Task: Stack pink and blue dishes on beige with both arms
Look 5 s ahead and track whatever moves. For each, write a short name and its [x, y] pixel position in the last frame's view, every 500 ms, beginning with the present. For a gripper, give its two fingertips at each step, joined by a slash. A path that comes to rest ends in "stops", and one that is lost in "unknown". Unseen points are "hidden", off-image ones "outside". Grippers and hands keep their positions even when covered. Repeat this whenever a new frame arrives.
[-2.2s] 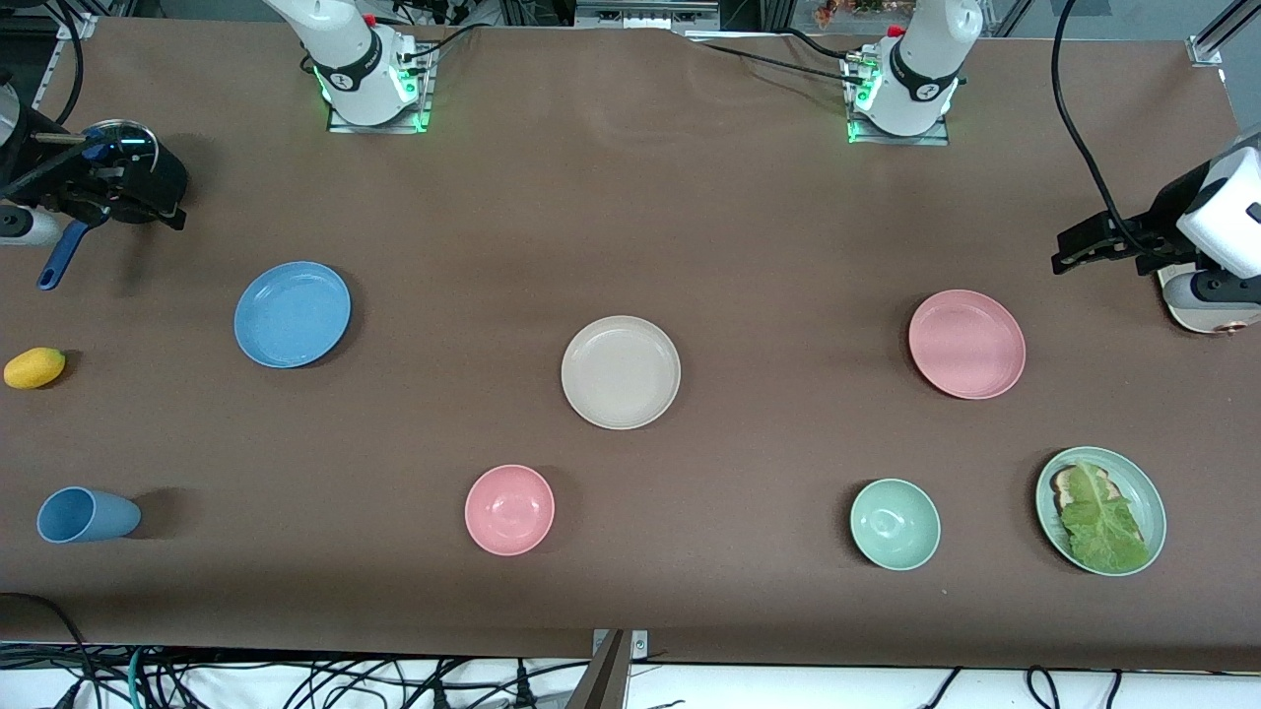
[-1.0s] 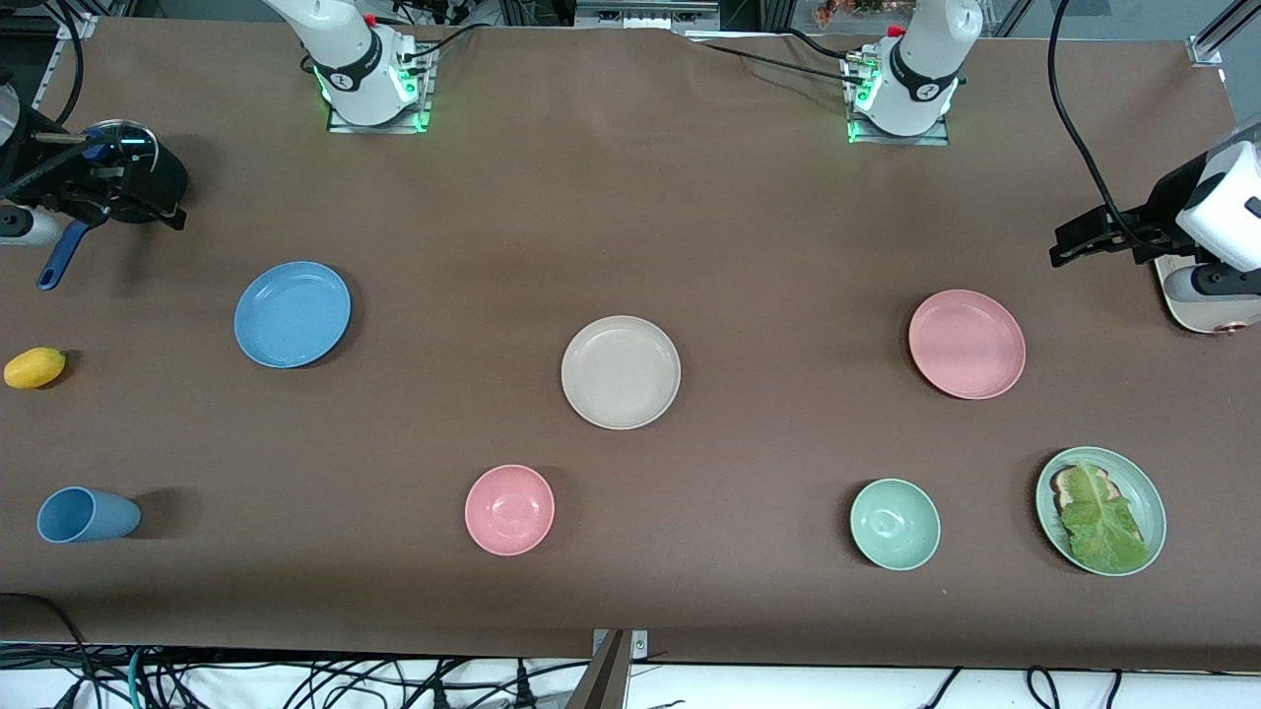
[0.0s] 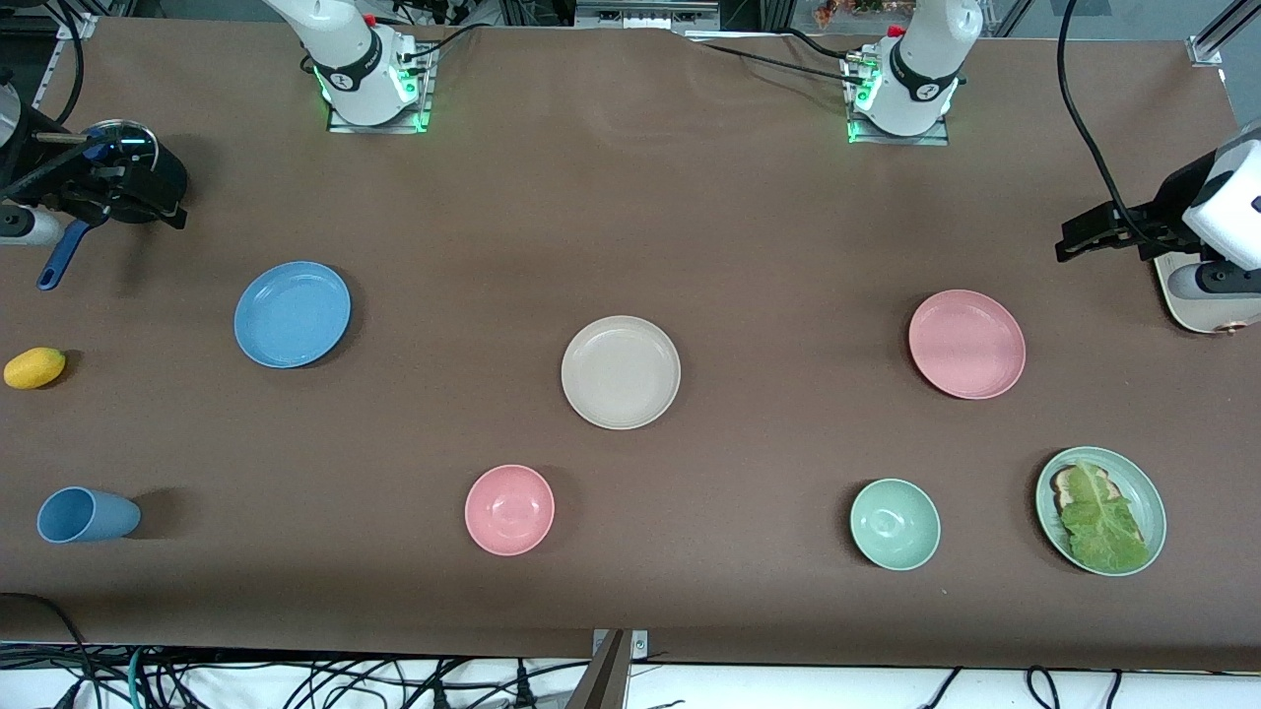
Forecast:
robot's left gripper: [1061, 253]/[1137, 252] [1060, 252]/[1136, 252] [1060, 252]/[1136, 253] [1060, 252]/[1136, 253] [1060, 252]/[1136, 253] [1057, 253]/[1133, 254] [1054, 266]/[1128, 266] [1048, 315]/[1116, 312] [1042, 332]/[1105, 329] [1052, 345]/[1104, 349] [1038, 350]/[1084, 357]

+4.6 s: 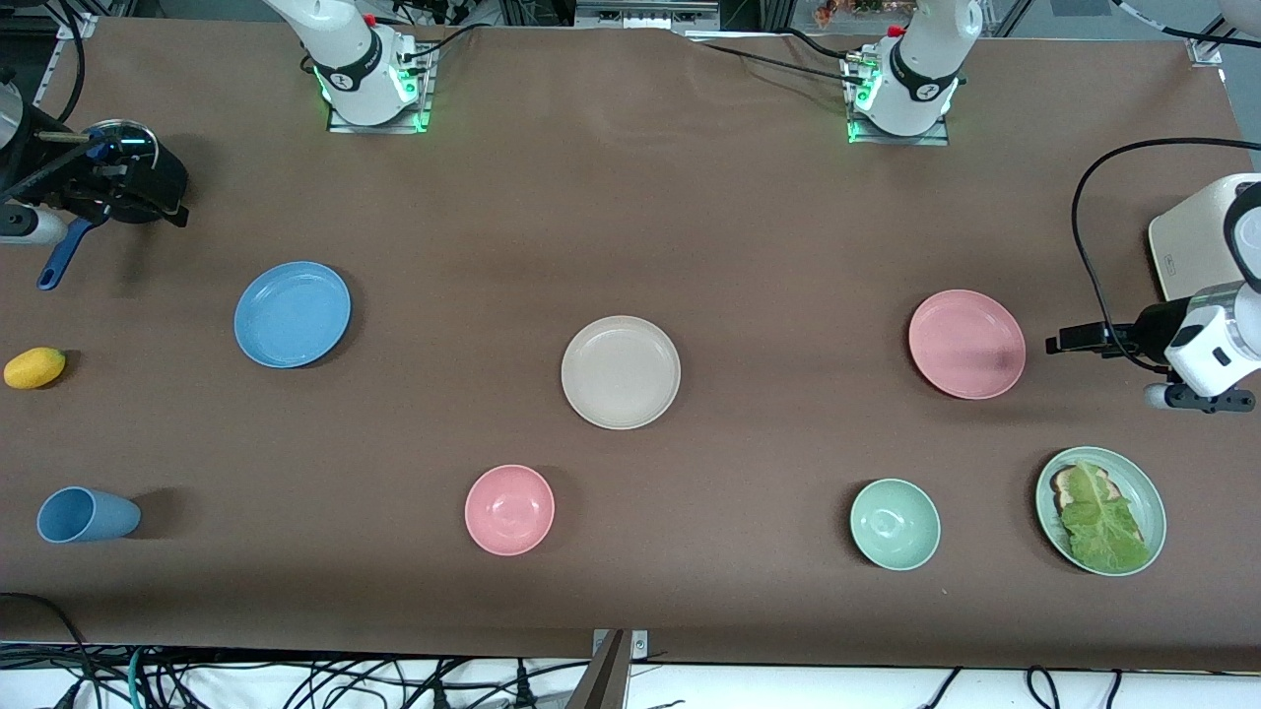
pink plate: [965, 345] [965, 345] [965, 345] [965, 345] [965, 345] [965, 344] [962, 343] [958, 348] [933, 346] [886, 348] [814, 355]
robot's left gripper: [1050, 346]/[1100, 350] [1037, 351]/[1081, 358] [1018, 365]/[1057, 374] [1016, 363]/[1051, 374] [1001, 357]/[1033, 367] [994, 354]/[1024, 364] [1002, 359]/[1010, 362] [1007, 361]/[1009, 362] [1002, 361]/[1004, 362] [940, 353]/[942, 353] [860, 352]/[862, 353]

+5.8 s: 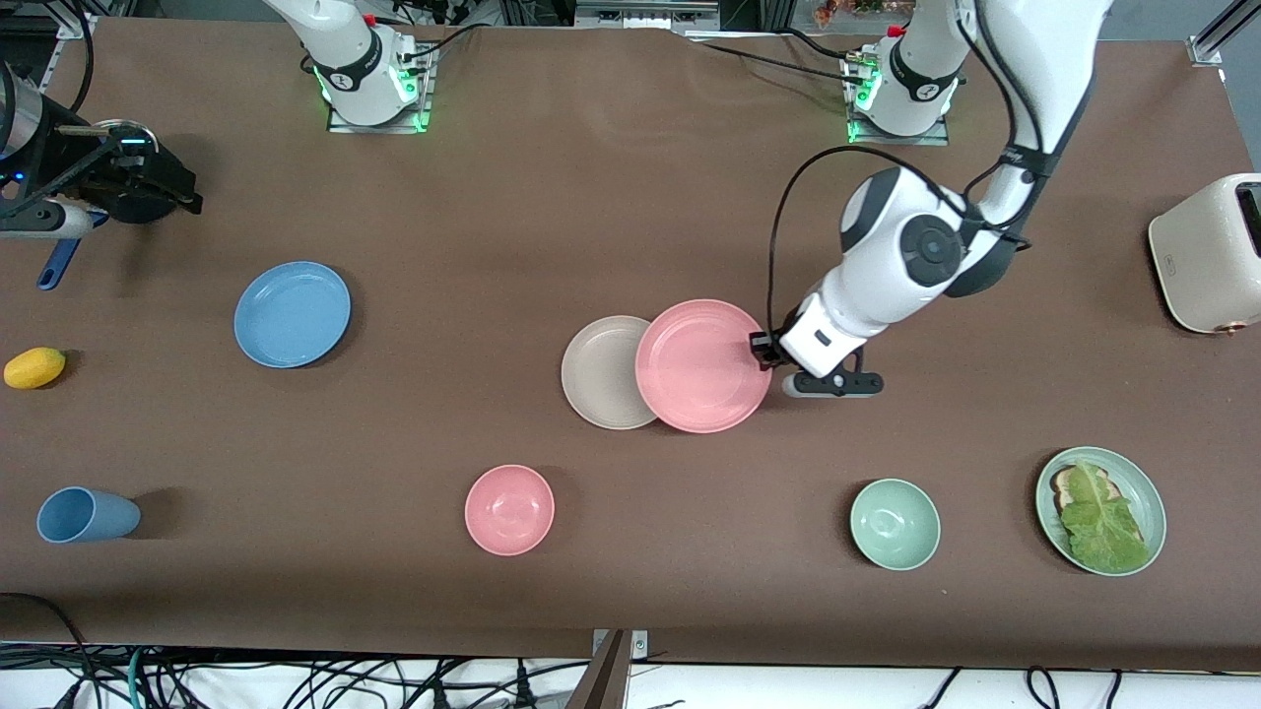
pink plate: [703, 366] [666, 370] [645, 367] [635, 366] [629, 368] stops
robot's left gripper: [760, 364]/[763, 364] [721, 366]/[724, 366] [698, 358]/[701, 358] [687, 355]/[689, 355] [682, 361]/[688, 361] [674, 372]/[701, 368] [756, 390]/[791, 389] [892, 378]/[933, 384] [990, 354]/[1037, 362] [1036, 316]/[1106, 327] [1065, 305]/[1141, 315]
robot's right gripper: [118, 205]/[195, 206] [117, 204]/[194, 205] [110, 198]/[188, 201] [101, 199]/[178, 202] [95, 198]/[172, 203] [96, 199]/[173, 203] [100, 206]/[176, 210] [92, 238]/[163, 248] [132, 277]/[191, 292] [197, 309]/[248, 315] [214, 305]/[255, 308]

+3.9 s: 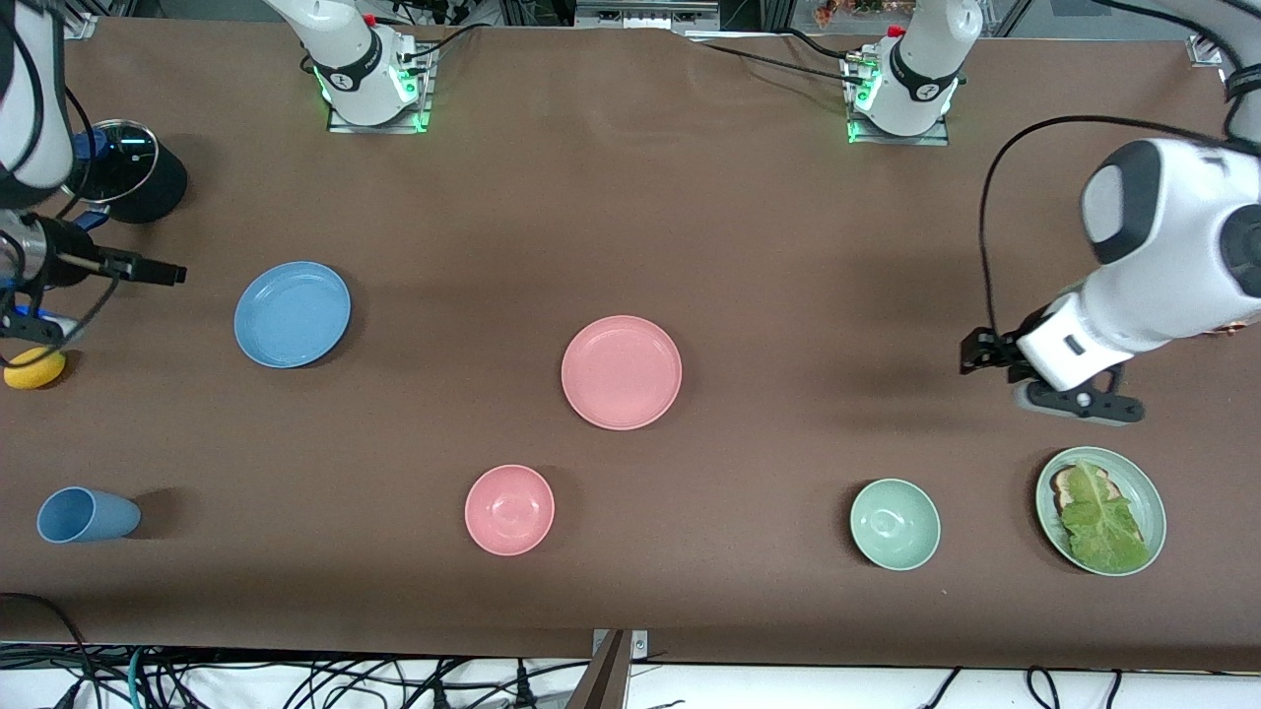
blue plate: [292, 315] [292, 315] [292, 315] [292, 315] [290, 317] [297, 318] [341, 328] [466, 359] [520, 363] [566, 364] [612, 364]
robot's left gripper: [965, 366]/[1009, 374] [1026, 323]/[1094, 334] [1055, 306]/[1129, 315] [1085, 289]/[1165, 299] [1069, 271]/[1145, 271] [1064, 262]/[1139, 262] stops
robot's right gripper: [118, 260]/[180, 275] [187, 307]/[240, 316] [212, 305]/[254, 309] [218, 308]/[255, 311] [239, 311]/[248, 311] [242, 310]/[244, 310] [282, 332]/[283, 332] [406, 350]/[407, 350] [528, 350]/[531, 351] [549, 351]/[551, 351] [559, 351]/[562, 351]

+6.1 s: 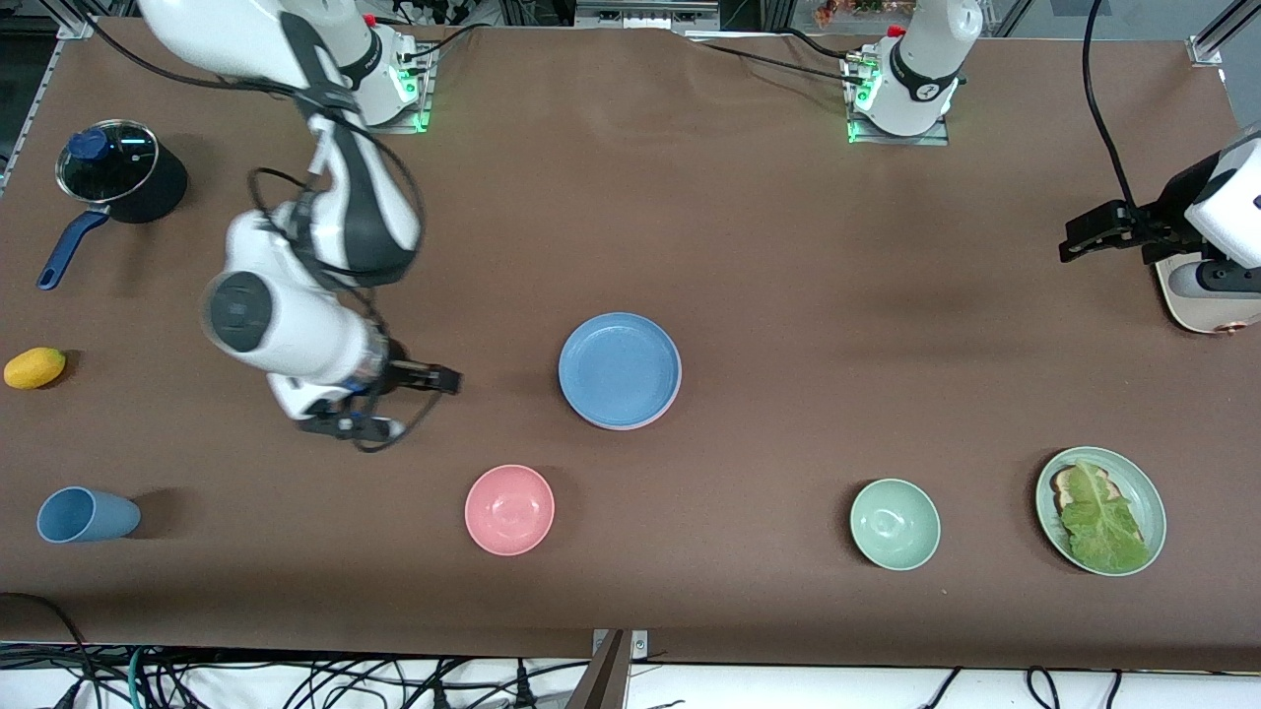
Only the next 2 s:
robot's right gripper: [395, 381]/[450, 388] [225, 334]/[290, 339] [109, 289]/[186, 294] [120, 253]/[192, 258] [113, 253]/[187, 258]

